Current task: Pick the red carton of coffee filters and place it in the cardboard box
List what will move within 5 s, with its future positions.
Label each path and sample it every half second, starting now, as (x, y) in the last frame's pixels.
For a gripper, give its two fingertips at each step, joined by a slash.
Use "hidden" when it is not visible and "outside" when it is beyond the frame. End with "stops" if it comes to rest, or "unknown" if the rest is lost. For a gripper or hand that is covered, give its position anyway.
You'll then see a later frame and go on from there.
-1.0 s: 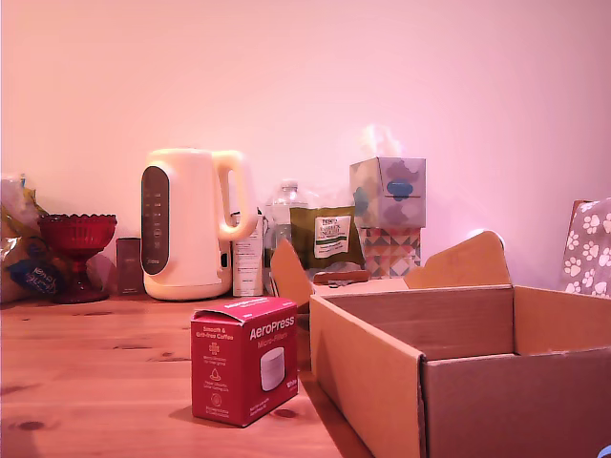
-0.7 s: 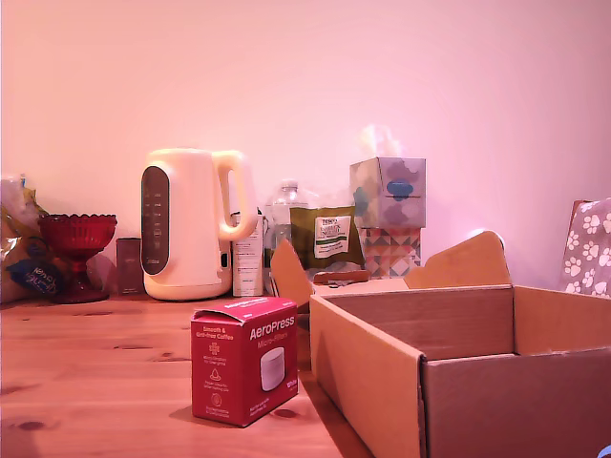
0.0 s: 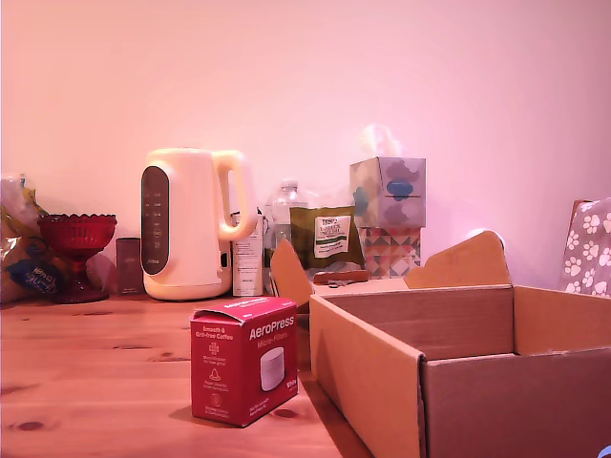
red AeroPress filter carton: (244, 360) (244, 360) (244, 360) (244, 360) (244, 338) (242, 283) (240, 228) (279, 191) (345, 166) (408, 210) (457, 287)
black robot gripper: outside (35, 175)/(17, 176) (120, 193)/(94, 194) (177, 236)/(135, 235) (218, 255)/(169, 252) (235, 237)/(191, 233) (252, 219)/(213, 214) (297, 196)/(259, 192) (362, 170)/(322, 169) (426, 215)/(384, 214) (467, 278)/(420, 275)

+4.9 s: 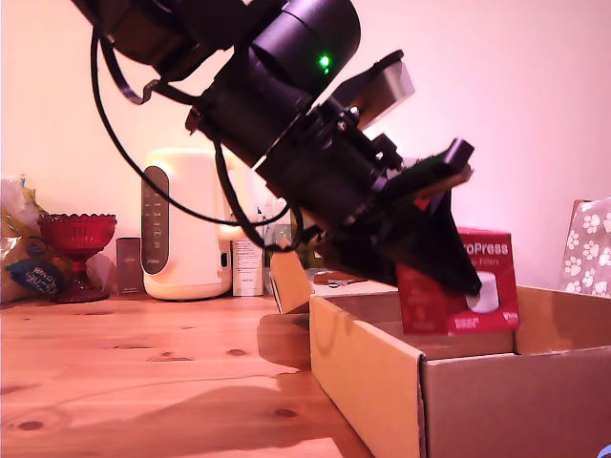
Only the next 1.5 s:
red AeroPress filter carton: (456, 281) (462, 308) (467, 334) (471, 349)
black robot gripper: (478, 288)/(432, 285) (421, 239)/(369, 235) (363, 190)/(305, 185) (328, 160)/(267, 156)

